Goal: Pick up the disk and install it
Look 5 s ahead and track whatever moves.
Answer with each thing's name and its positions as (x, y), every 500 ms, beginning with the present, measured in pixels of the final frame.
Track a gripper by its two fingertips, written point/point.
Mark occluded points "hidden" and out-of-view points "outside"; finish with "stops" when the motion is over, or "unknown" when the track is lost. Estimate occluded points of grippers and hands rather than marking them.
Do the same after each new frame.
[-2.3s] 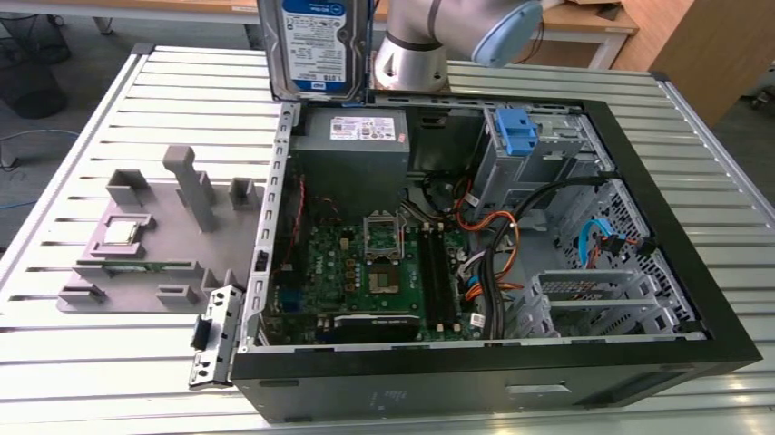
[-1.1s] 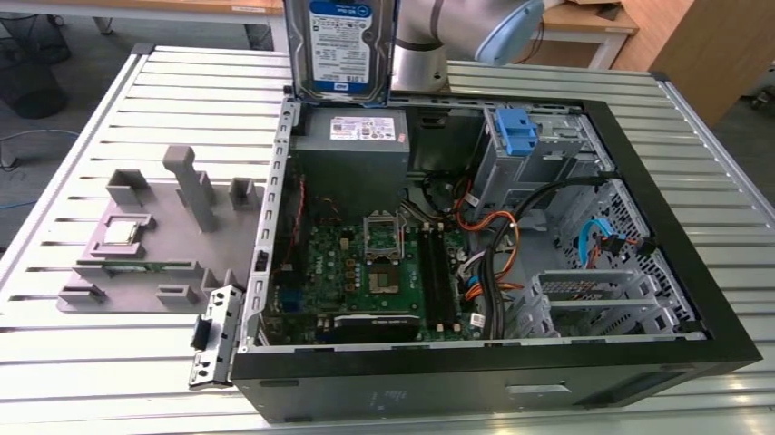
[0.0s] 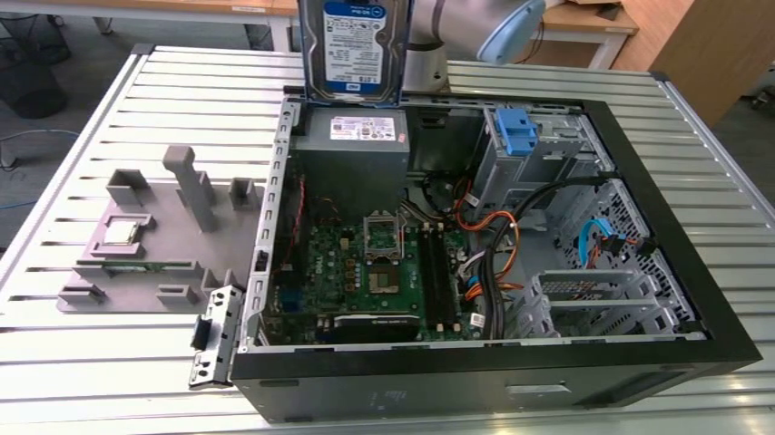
hard disk in blue caddy: (356, 33) (369, 34) (381, 35) (393, 36) (406, 37) (417, 38) (429, 39) (441, 40) (445, 41) stops
gripper: outside/(357, 2) outside/(368, 3) outside/(382, 4) outside/(396, 4) outside/(410, 5) outside/(425, 6) outside/(439, 7) outside/(451, 8) outside/(454, 8) stops

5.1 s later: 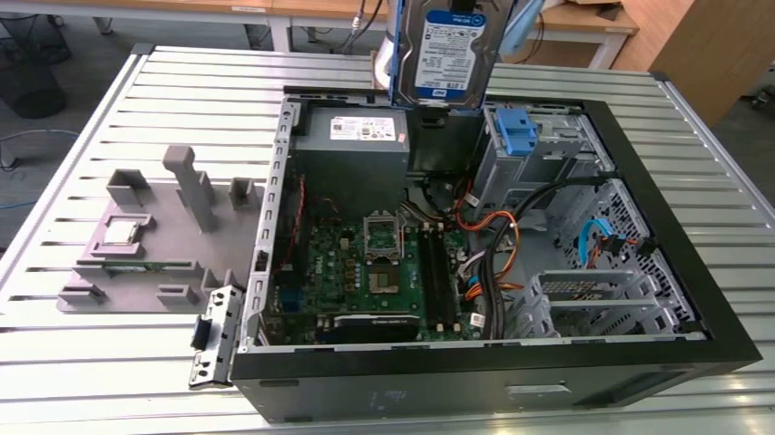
hard disk in blue caddy: (449, 43) (450, 45) (451, 46) (452, 47) (452, 49) (453, 51) (453, 53) (454, 55) stops
gripper: outside/(458, 11) outside/(458, 11) outside/(459, 12) (456, 0)/(459, 13) (457, 2)/(460, 16) (458, 5)/(461, 18) (459, 7)/(462, 21) stops

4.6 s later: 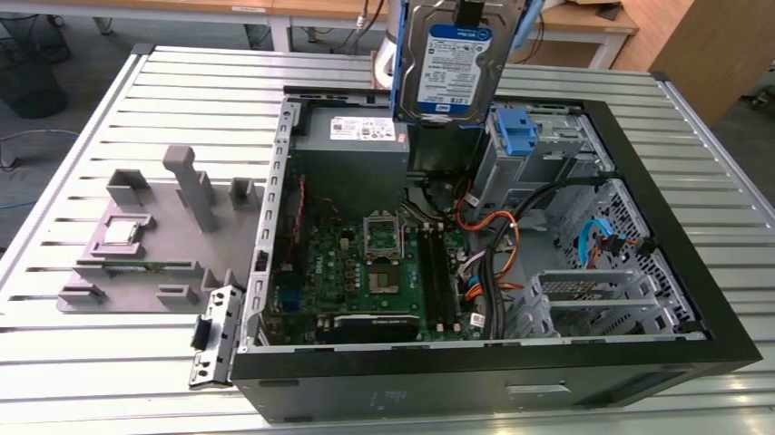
hard disk in blue caddy: (455, 58) (457, 61) (458, 64) (459, 68) (461, 72) (463, 76) (465, 80) (467, 84) (469, 89) (470, 95) (472, 101)
gripper: (460, 10)/(463, 25) (461, 13)/(464, 27) (462, 15)/(465, 30) (463, 19)/(466, 34) (465, 22)/(468, 37) (466, 26)/(470, 42) (468, 31)/(472, 47) (470, 36)/(474, 52) (472, 41)/(476, 57) (475, 46)/(479, 63) (477, 52)/(481, 69)

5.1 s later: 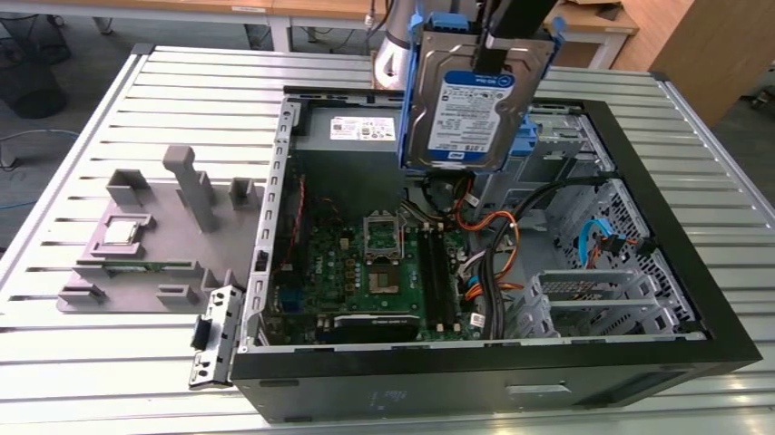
hard disk in blue caddy: (472, 103) (474, 109) (477, 116) (480, 123) (483, 130) (486, 137) (489, 145) (493, 153) (496, 161) (500, 169) (504, 179)
gripper: (478, 53)/(482, 71) (480, 59)/(485, 78) (483, 65)/(488, 85) (486, 72)/(491, 92) (489, 78)/(494, 99) (491, 85)/(497, 107) (495, 93)/(500, 115) (498, 100)/(504, 123) (502, 109)/(508, 133) (505, 117)/(512, 142) (509, 126)/(516, 152)

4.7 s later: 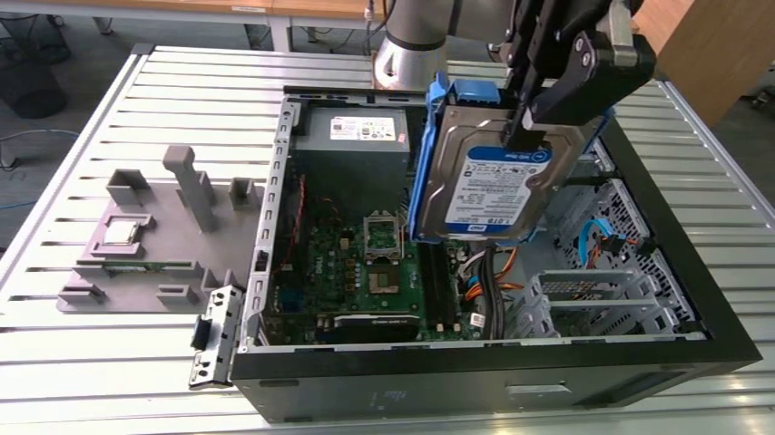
hard disk in blue caddy: (501, 173) (505, 182) (508, 190) (511, 196) (513, 199) (513, 199) (517, 199) (525, 199) (539, 200) (555, 200) (570, 200)
gripper: (507, 121)/(514, 146) (511, 130)/(518, 156) (514, 138)/(522, 166) (516, 144)/(524, 172) (518, 146)/(526, 175) (518, 147)/(526, 176) (519, 147)/(527, 176) (531, 148)/(539, 176) (547, 148)/(556, 177) (563, 148)/(574, 177) (581, 149)/(593, 177)

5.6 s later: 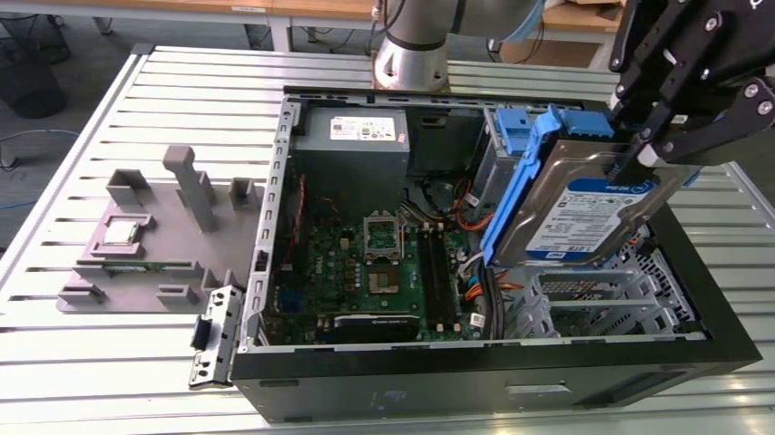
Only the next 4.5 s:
hard disk in blue caddy: (589, 201) (594, 201) (597, 202) (598, 205) (599, 206) (600, 207) (605, 208) (612, 209) (622, 211) (633, 211)
gripper: (604, 149)/(617, 177) (610, 150)/(623, 178) (610, 150)/(624, 178) (613, 154)/(627, 183) (614, 156)/(627, 184) (616, 156)/(629, 185) (621, 157)/(635, 186) (627, 159)/(642, 188) (639, 160)/(654, 189) (652, 161)/(668, 190)

